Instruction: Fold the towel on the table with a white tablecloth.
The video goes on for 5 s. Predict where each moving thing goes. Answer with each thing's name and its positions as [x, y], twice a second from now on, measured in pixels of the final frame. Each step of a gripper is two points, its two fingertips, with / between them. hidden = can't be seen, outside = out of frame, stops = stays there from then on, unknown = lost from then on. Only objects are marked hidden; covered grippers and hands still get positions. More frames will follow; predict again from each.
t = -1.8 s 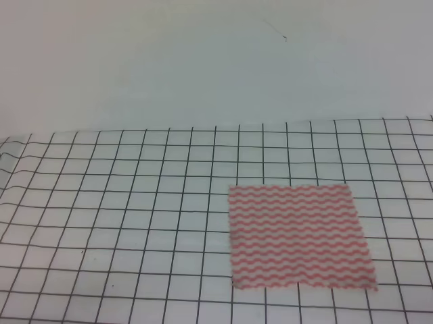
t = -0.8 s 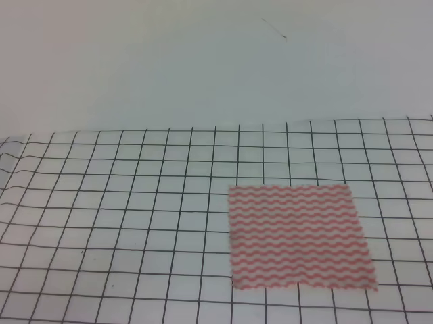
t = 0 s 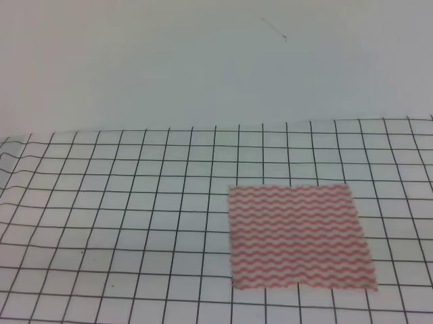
robot's left gripper: outside [72, 267]/[72, 267] [136, 264]/[139, 263] [188, 272]/[207, 264] [212, 275]/[232, 264] [224, 273]/[243, 285] [232, 267]/[249, 285] [233, 279]/[257, 273] [238, 278]/[261, 266] [237, 274]/[260, 262] [240, 275]/[257, 265]
robot's right gripper: outside outside outside [428, 231]/[428, 231] [423, 228]/[423, 228] [423, 230]/[423, 230] [423, 230]/[423, 230] [422, 230]/[422, 230] [420, 230]/[420, 230] [417, 232]/[417, 232] [415, 235]/[415, 235]

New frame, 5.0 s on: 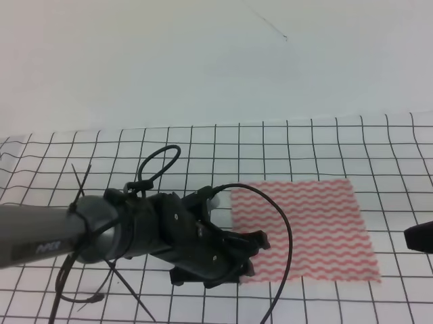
robot's left gripper: [240, 275]/[257, 265] [258, 250]/[259, 250] [240, 234]/[240, 234] [231, 245]/[242, 241] [236, 258]/[261, 242] [240, 254]/[265, 239] [233, 254]/[259, 241] [236, 255]/[262, 242] [237, 256]/[263, 244] [233, 259]/[260, 248] [244, 256]/[269, 244]

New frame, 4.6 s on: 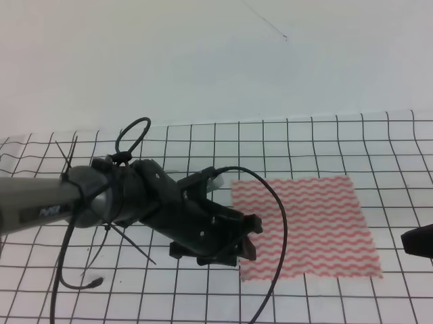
robot's left gripper: [234, 260]/[261, 248] [247, 254]/[271, 241] [245, 249]/[268, 239] [238, 254]/[261, 244] [239, 257]/[262, 248] [251, 257]/[267, 249] [260, 245]/[261, 244] [261, 228]/[262, 228] [252, 239]/[253, 238] [236, 260]/[254, 252] [242, 259]/[263, 247]

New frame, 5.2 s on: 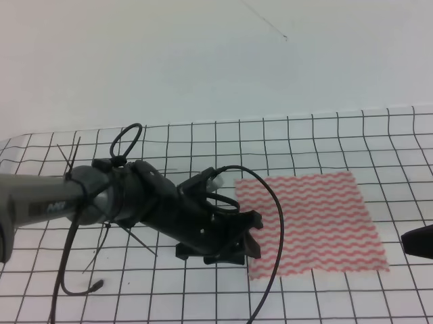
pink and white wavy-striped towel: [309, 225] [313, 223] [313, 219] [313, 211] [313, 211] [313, 211] [313, 211] [312, 210] [310, 208] stops
robot's left gripper: [244, 259]/[266, 247] [257, 259]/[265, 255] [268, 238]/[268, 237] [253, 207]/[253, 207] [252, 198]/[253, 198] [250, 195]/[250, 195] [251, 195]/[251, 195] [254, 191]/[254, 191] [253, 187]/[254, 187] stops
robot's right gripper: [413, 241]/[413, 241] [413, 241]/[413, 241] [413, 241]/[413, 241] [415, 235]/[415, 235] [413, 236]/[419, 234] [380, 239]/[403, 238] [376, 248]/[400, 253] [359, 213]/[380, 215] [358, 247]/[369, 230] [363, 265]/[371, 247] [366, 259]/[370, 252]

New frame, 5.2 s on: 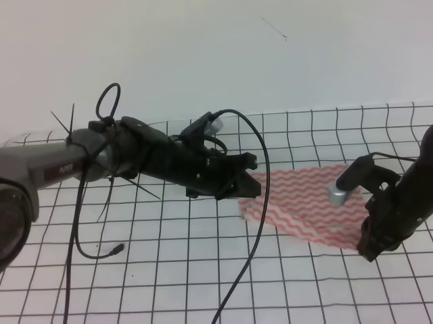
pink and white wavy-striped towel: [310, 205] [309, 202] [309, 202] [309, 201] [308, 201] [308, 201] [307, 201] [307, 201] [306, 196] [304, 191] [303, 189]
robot's left gripper: [254, 187]/[255, 187] [255, 182]/[255, 182] [255, 181]/[255, 181] [255, 181]/[255, 181] [257, 179]/[257, 179] [256, 177]/[256, 177] [256, 177]/[256, 177] [256, 177]/[257, 176] [256, 174]/[257, 174] [251, 159]/[251, 159] [248, 166]/[248, 166]
robot's right gripper: [366, 248]/[367, 246] [364, 224]/[365, 223] [365, 249]/[373, 232] [363, 254]/[368, 245] [364, 232]/[365, 231] [363, 238]/[368, 228] [355, 254]/[364, 235] [358, 248]/[360, 244] [357, 213]/[357, 213] [350, 183]/[350, 182] [350, 168]/[350, 167]

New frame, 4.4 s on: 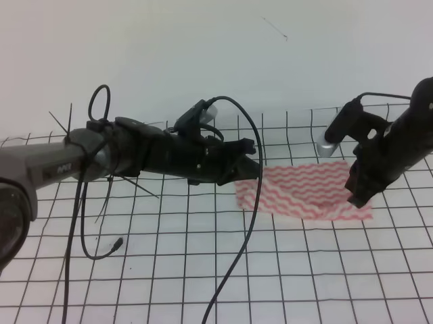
robot's left gripper: [253, 164]/[253, 164] [248, 161]/[249, 161] [245, 170]/[252, 166] [229, 139]/[241, 132] [212, 127]/[212, 127] [209, 147]/[209, 147] [208, 150]/[208, 150] stops
robot's right gripper: [352, 189]/[352, 188] [348, 172]/[348, 171] [355, 165]/[355, 165] [349, 157]/[349, 156] [344, 155]/[344, 154] [336, 179]/[337, 166] [330, 191]/[330, 182] [328, 172]/[328, 172] [324, 162]/[325, 153] [339, 159]/[348, 143] [327, 168]/[333, 155]

